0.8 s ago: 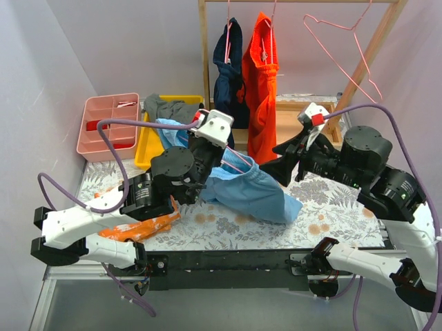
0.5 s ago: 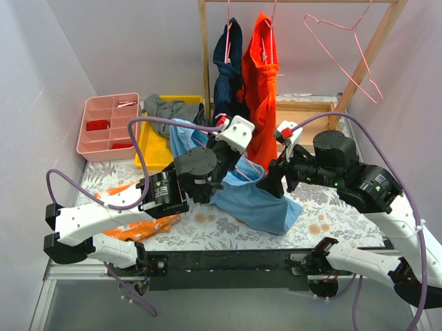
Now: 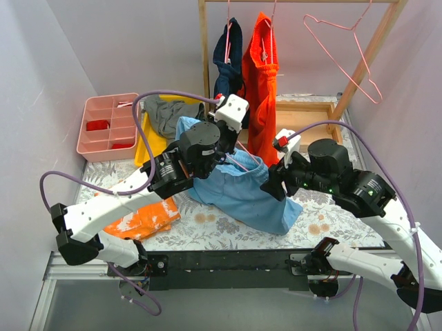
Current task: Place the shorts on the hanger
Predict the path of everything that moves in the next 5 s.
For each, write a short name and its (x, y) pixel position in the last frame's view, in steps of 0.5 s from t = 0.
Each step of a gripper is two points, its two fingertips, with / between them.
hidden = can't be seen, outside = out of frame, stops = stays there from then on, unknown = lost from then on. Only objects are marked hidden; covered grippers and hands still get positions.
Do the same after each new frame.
light blue shorts: (236, 185) (236, 186) (237, 186) (237, 187) (239, 186) (242, 189) (257, 187) (278, 183) (307, 176) (325, 174) (339, 169)
pink wire hanger: (224, 143) (224, 143) (225, 145) (226, 145) (232, 144) (247, 148) (276, 147) (308, 144) (344, 139) (372, 135) (384, 129)
robot's left gripper: (236, 122)/(238, 123) (237, 124)/(238, 125) (237, 126)/(239, 126) (238, 126)/(239, 127) (233, 121)/(250, 130) (225, 111)/(256, 126) (212, 100)/(246, 113) (216, 102)/(249, 115) (219, 104)/(252, 117) (221, 105)/(253, 118) (233, 112)/(264, 125)
robot's right gripper: (260, 186)/(270, 174) (260, 182)/(269, 174) (266, 177)/(280, 165) (261, 184)/(266, 180) (265, 183)/(266, 183) (278, 194)/(278, 194) (304, 198)/(305, 198) (331, 203)/(331, 203) (357, 205)/(357, 205) (370, 203)/(371, 203) (376, 195)/(376, 195)

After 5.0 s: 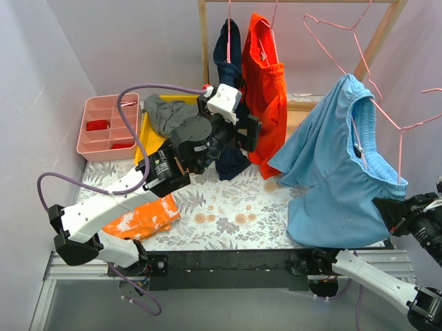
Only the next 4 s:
light blue shorts: (340, 169) (330, 159) (313, 144) (301, 131) (302, 124) (299, 97) (295, 100) (297, 102) (298, 102)
pink wire hanger: (385, 129) (355, 112) (332, 90) (314, 70) (314, 55) (312, 30) (306, 36) stops
robot's left gripper: (230, 110)/(262, 123) (234, 116)/(265, 130) (228, 117)/(259, 131) (229, 120)/(259, 134) (227, 123)/(257, 137) (228, 124)/(257, 139) (228, 125)/(257, 139) (223, 138)/(251, 151) (215, 174)/(241, 182)
robot's right gripper: (376, 197)/(376, 197) (345, 172)/(345, 172) (321, 144)/(321, 144) (327, 125)/(327, 125) (317, 108)/(317, 108) (315, 81)/(315, 81) (307, 86)/(307, 86) (307, 85)/(327, 86) (271, 158)/(288, 154)

